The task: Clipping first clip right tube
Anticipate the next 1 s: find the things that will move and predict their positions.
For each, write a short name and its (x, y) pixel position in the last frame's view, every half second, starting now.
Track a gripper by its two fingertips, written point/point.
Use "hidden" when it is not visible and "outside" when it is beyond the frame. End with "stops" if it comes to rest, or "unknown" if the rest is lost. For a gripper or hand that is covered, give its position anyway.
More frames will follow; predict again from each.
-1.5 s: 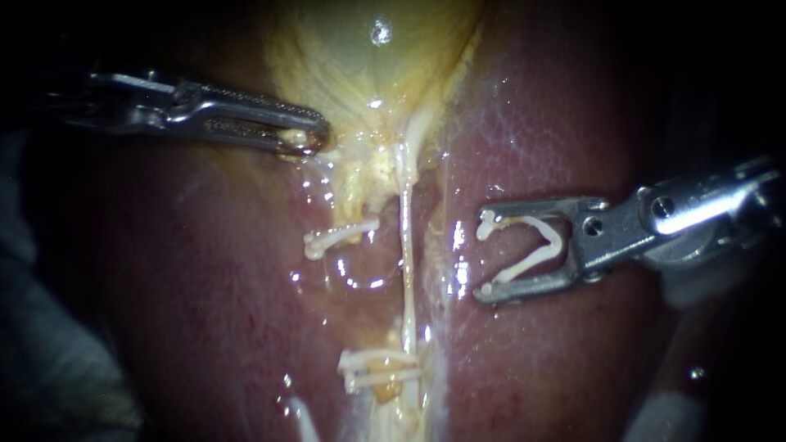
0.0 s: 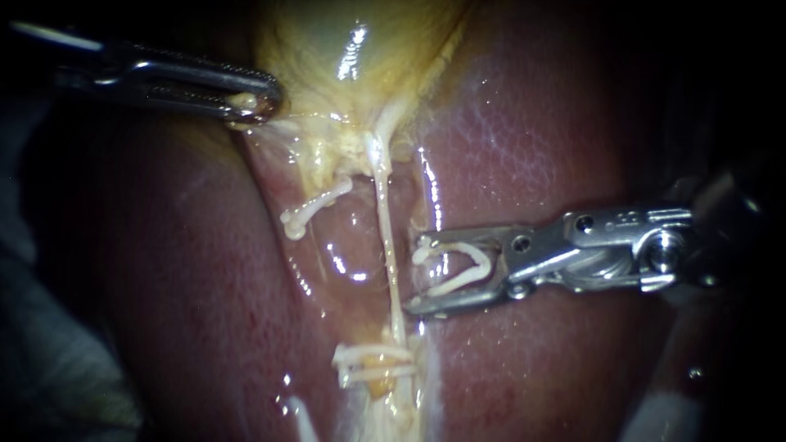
white surgical clip: (451, 270) (410, 292) (390, 317)
right gripper: (413, 237)/(404, 307) (374, 263)/(364, 331) (353, 289)/(345, 359)

